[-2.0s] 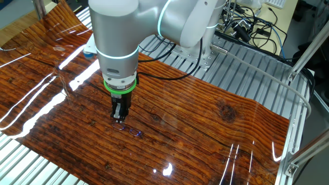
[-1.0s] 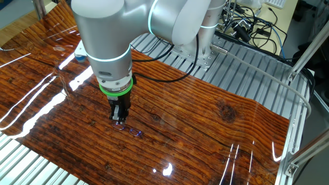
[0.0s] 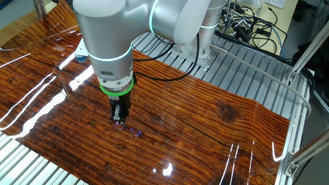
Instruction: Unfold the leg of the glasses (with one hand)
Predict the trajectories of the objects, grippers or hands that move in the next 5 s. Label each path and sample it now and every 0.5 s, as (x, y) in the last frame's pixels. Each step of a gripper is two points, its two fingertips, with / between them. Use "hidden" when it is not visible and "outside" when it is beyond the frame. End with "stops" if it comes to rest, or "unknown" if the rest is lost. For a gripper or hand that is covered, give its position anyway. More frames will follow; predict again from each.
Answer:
gripper: (123, 121)/(124, 116) (123, 123)/(124, 118) (122, 124)/(123, 119) (121, 124)/(122, 119) stops

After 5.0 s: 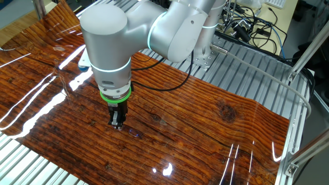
thin-framed eyeglasses: (126, 129) (126, 129) (126, 129) (126, 129) (126, 129) (126, 129) (126, 130) (127, 131) (130, 133) (132, 135) (134, 136)
gripper: (120, 125)/(121, 121) (119, 124)/(119, 122) (119, 123)/(119, 123) (119, 125)/(120, 121) (119, 126)/(120, 121) (119, 124)/(119, 123) (120, 124)/(120, 124) (122, 125)/(122, 125) (123, 126)/(123, 126) (126, 126)/(126, 126) (127, 126)/(127, 126)

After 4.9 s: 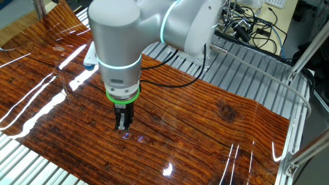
thin-framed eyeglasses: (133, 136) (138, 137) (141, 137) (144, 137) (145, 137) (145, 137) (148, 139) (155, 144) (162, 149) (164, 151) (164, 151)
gripper: (126, 127)/(126, 127) (128, 128)/(128, 128) (131, 127)/(131, 127) (133, 127)/(133, 127) (132, 126)/(132, 126) (133, 124)/(133, 124) (136, 125)/(136, 124) (138, 125)/(139, 122) (139, 127)/(139, 122) (140, 130)/(141, 125) (142, 129)/(143, 126)

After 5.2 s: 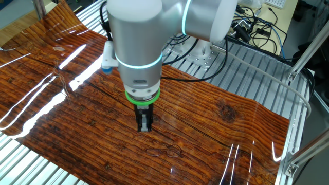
gripper: (145, 128)/(145, 128) (150, 125)/(150, 125) (153, 126)/(153, 126) (154, 128)/(153, 123) (155, 128)/(153, 123) (156, 129)/(155, 125) (158, 137)/(158, 132) (162, 145)/(161, 139) stops

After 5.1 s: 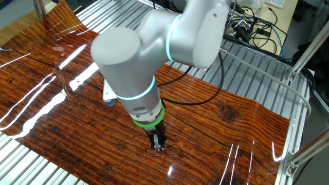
thin-framed eyeglasses: (164, 151) (164, 151) (164, 151) (164, 151) (164, 151) (164, 152) (164, 153) (164, 155) (164, 156) (161, 156) (158, 157)
gripper: (163, 146)/(163, 141) (162, 151)/(162, 146) (163, 152)/(163, 146) (163, 152)/(163, 147) (163, 150)/(163, 149) (162, 151)/(162, 150) (164, 151)/(164, 151) (165, 152)/(165, 152) (164, 152)/(164, 151) (163, 150)/(163, 149) (161, 150)/(161, 150)

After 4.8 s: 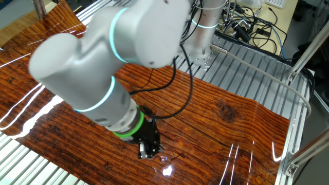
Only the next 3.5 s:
thin-framed eyeglasses: (159, 156) (157, 157) (156, 159) (155, 160) (151, 161) (143, 162) stops
gripper: (162, 150)/(162, 149) (160, 150)/(160, 150) (159, 151)/(159, 151) (159, 150)/(159, 150) (157, 151)/(157, 151) (156, 154)/(157, 148) (157, 153)/(158, 147) (160, 143)/(160, 143)

